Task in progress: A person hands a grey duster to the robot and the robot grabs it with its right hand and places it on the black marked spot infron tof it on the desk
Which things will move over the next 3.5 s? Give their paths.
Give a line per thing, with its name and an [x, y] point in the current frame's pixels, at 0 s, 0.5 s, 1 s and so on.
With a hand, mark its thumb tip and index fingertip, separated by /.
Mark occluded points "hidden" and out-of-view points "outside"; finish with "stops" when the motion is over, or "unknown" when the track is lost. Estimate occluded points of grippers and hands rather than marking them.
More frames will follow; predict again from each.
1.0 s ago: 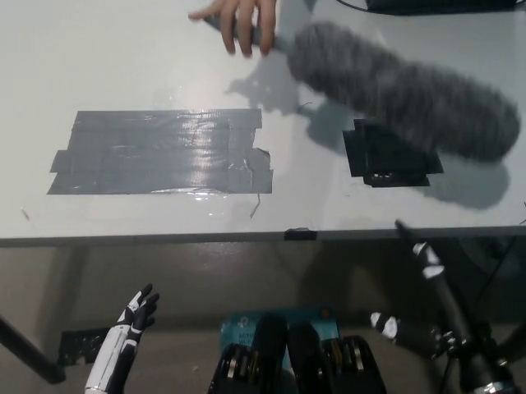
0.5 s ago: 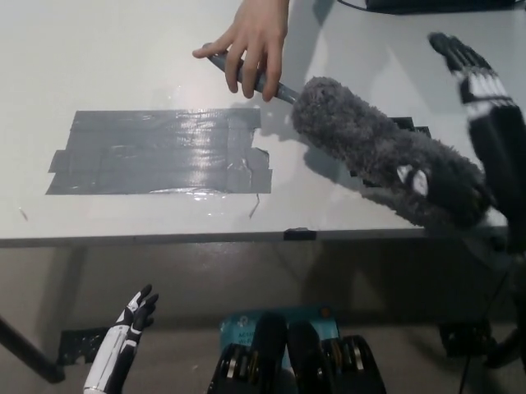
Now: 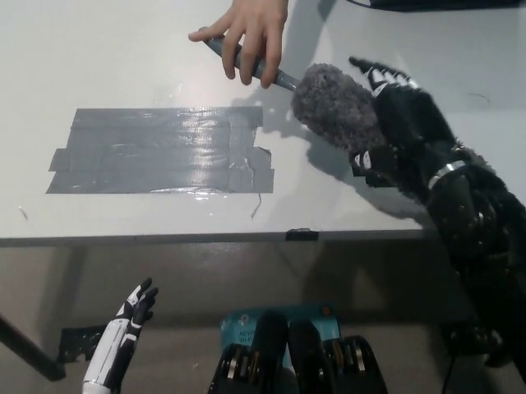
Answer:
grey fluffy duster: [369, 131] [368, 134] [379, 90] [396, 58] [418, 105] [428, 155] stops
human hand: [263, 57]/[265, 87] [271, 56]/[271, 85] [285, 18]/[292, 40] outside outside outside outside outside
left robot hand: [141, 286]/[150, 279] [141, 282]/[151, 274] [143, 273]/[152, 265] [144, 267]/[154, 260] [145, 263]/[155, 257] [145, 261]/[155, 253] [147, 258]/[157, 251] [148, 251]/[158, 244]
right robot hand: [354, 160]/[351, 60] [358, 172]/[372, 110] [374, 129]/[379, 42] [397, 95]/[391, 12] [420, 132]/[405, 72] [412, 159]/[390, 105] [427, 51]/[399, 42] [422, 119]/[447, 12]

